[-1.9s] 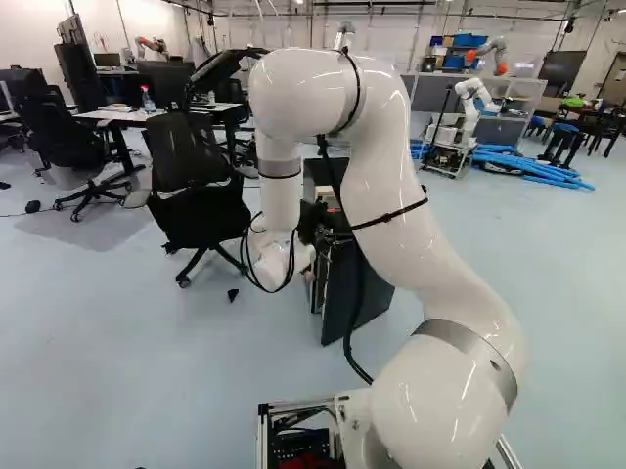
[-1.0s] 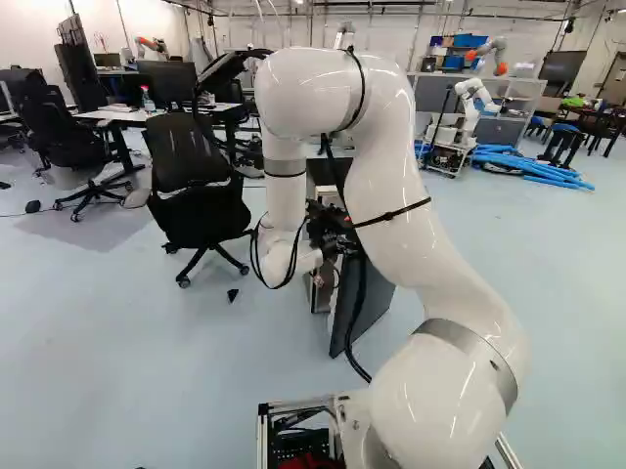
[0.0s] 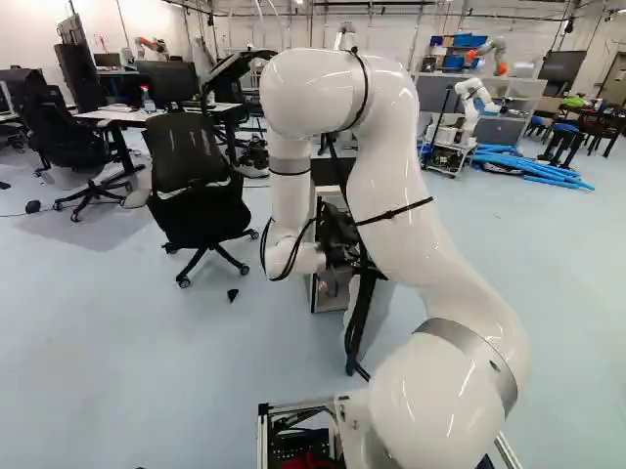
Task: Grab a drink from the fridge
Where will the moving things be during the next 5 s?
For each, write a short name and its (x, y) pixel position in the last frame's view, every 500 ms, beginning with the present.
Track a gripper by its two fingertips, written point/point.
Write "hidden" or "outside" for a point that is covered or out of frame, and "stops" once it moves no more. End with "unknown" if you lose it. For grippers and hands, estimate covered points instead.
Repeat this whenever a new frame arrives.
mini fridge door: (379, 284) (386, 288) (394, 290) (400, 291) (424, 289) (442, 281) stops
robot's right gripper: (380, 234)/(407, 263) (395, 244)/(415, 279) (405, 253)/(418, 292) (406, 253)/(410, 292) (409, 246)/(410, 284) (413, 240)/(411, 278) (423, 233)/(421, 270) (432, 222)/(435, 257) (435, 220)/(442, 254) (437, 222)/(447, 256) (441, 222)/(454, 256)

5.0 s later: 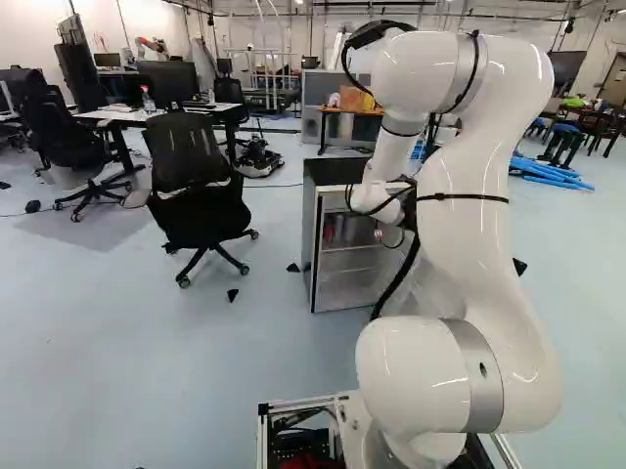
robot's right gripper: (441, 222)/(454, 256) (451, 227)/(463, 260) (457, 227)/(470, 261) (445, 221)/(468, 252) (429, 218)/(460, 245) (412, 218)/(449, 240) (394, 220)/(434, 237) (377, 225)/(419, 236) (360, 225)/(401, 229) (350, 229)/(387, 228) (347, 232)/(381, 229)

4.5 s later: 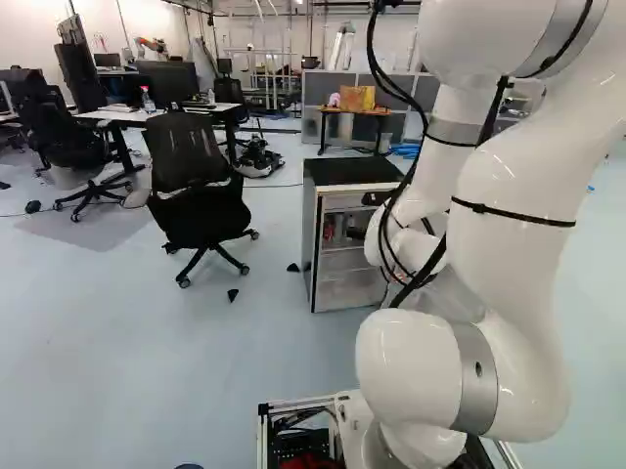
robot's right gripper: (350, 229)/(387, 228) (347, 232)/(381, 229) (347, 235)/(378, 230) (344, 236)/(372, 230) (340, 238)/(367, 232) (339, 243)/(364, 237) (337, 245)/(362, 239) (335, 244)/(359, 238) (331, 241)/(355, 235) (329, 241)/(353, 235) (331, 240)/(350, 235)

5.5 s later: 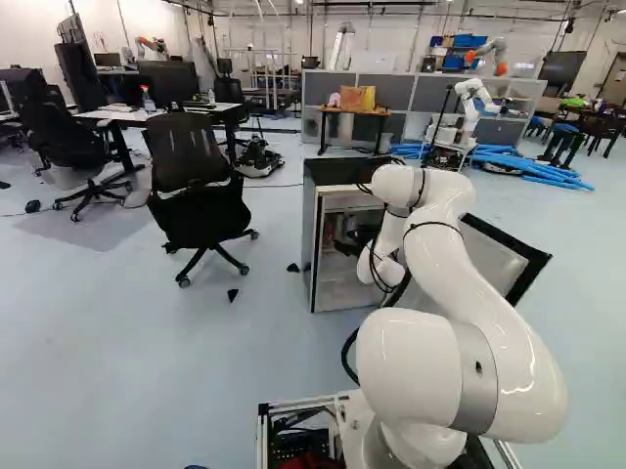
robot's right gripper: (332, 239)/(348, 235) (334, 238)/(345, 235) (336, 237)/(342, 236) (334, 238)/(345, 235) (332, 239)/(348, 235) (331, 240)/(349, 235) (331, 239)/(348, 234) (328, 237)/(345, 232) (326, 236)/(343, 230) (325, 233)/(341, 228) (323, 232)/(339, 226)

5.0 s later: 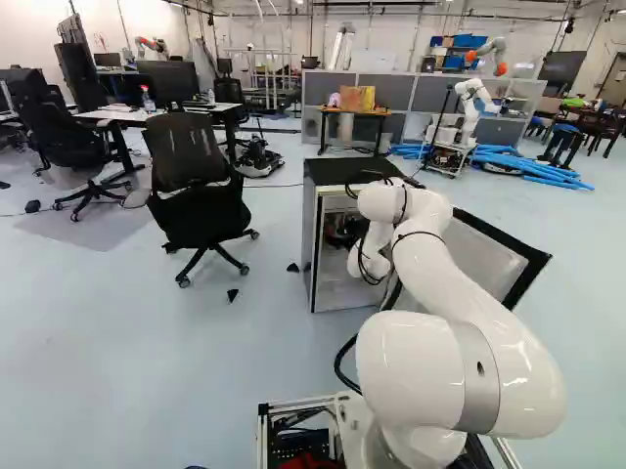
red drink can: (328, 232) (328, 232) (328, 232) (328, 232) (328, 232) (329, 231) (331, 231) (333, 232) (338, 233) (344, 233) (350, 233)
robot's right gripper: (323, 232)/(339, 225) (320, 230)/(336, 224) (320, 231)/(336, 224) (318, 230)/(334, 224) (322, 228)/(330, 225) (322, 230)/(330, 227) (323, 231)/(331, 228) (324, 234)/(333, 231) (327, 234)/(336, 232) (336, 233)/(346, 231) (346, 232)/(356, 231)

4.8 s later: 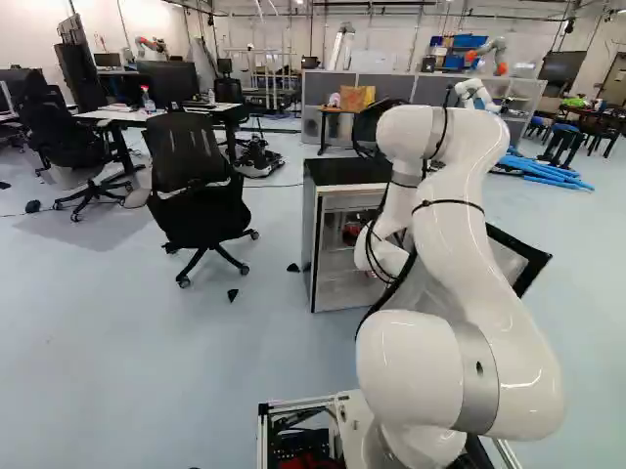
robot's right gripper: (343, 232)/(353, 231) (351, 231)/(362, 231) (358, 231)/(370, 232) (363, 228)/(376, 229) (367, 226)/(381, 227) (368, 218)/(382, 219) (369, 208)/(382, 209) (369, 197)/(382, 198) (368, 188)/(382, 189) (367, 180)/(380, 181) (366, 173)/(379, 173)

